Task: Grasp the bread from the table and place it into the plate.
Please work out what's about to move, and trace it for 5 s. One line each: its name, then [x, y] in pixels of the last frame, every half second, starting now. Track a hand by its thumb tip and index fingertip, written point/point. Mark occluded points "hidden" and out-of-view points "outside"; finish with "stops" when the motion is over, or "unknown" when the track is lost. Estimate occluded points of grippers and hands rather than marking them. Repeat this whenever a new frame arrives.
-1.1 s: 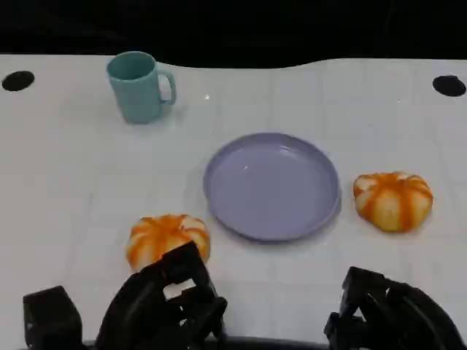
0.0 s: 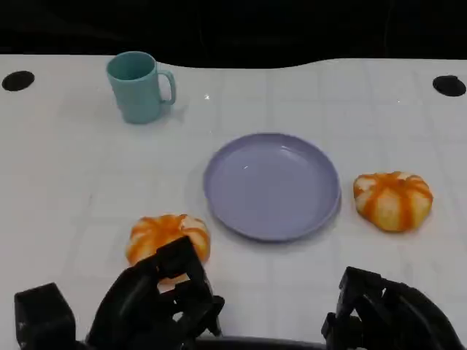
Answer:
orange striped bread bun: [169, 248] [169, 248] [169, 248] [169, 248] [169, 248] [169, 247] [169, 239] [166, 220] [177, 196] [217, 163] [251, 169]
left black robot hand: [220, 300]/[211, 295] [202, 292]/[202, 258] [184, 284]/[193, 221] [169, 277]/[185, 194] [166, 277]/[182, 207] [169, 275]/[183, 220] [176, 268]/[187, 223] [172, 255]/[182, 209] [183, 233]/[190, 186] [217, 200]/[228, 153] [252, 204]/[263, 157]
right black robot hand: [331, 316]/[340, 314] [326, 313]/[335, 312] [322, 309]/[331, 310] [319, 307]/[327, 309] [319, 307]/[327, 310] [320, 308]/[328, 310] [320, 309]/[328, 311] [320, 309]/[328, 311] [320, 311]/[329, 312] [320, 314]/[328, 314] [316, 318]/[325, 316]

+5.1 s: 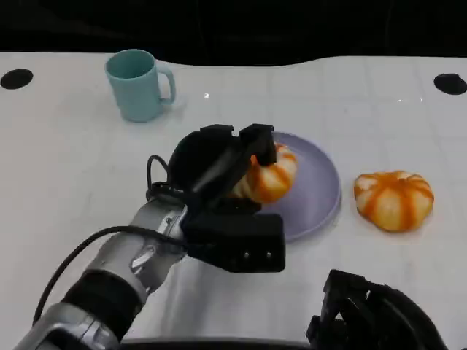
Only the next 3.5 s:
orange striped bread bun: [258, 173] [258, 198] [261, 203] stops
left black robot hand: [258, 206]/[269, 160] [258, 217]/[281, 165] [265, 210]/[291, 130] [267, 211]/[281, 128] [249, 235]/[255, 181] [226, 264]/[227, 244] [222, 298]/[223, 282] [214, 304]/[217, 293]
right black robot hand: [315, 319]/[324, 316] [315, 319]/[324, 316] [314, 319]/[324, 316] [316, 317]/[325, 316] [317, 318]/[326, 317] [319, 320]/[328, 318] [324, 321]/[333, 319] [328, 321]/[338, 319]

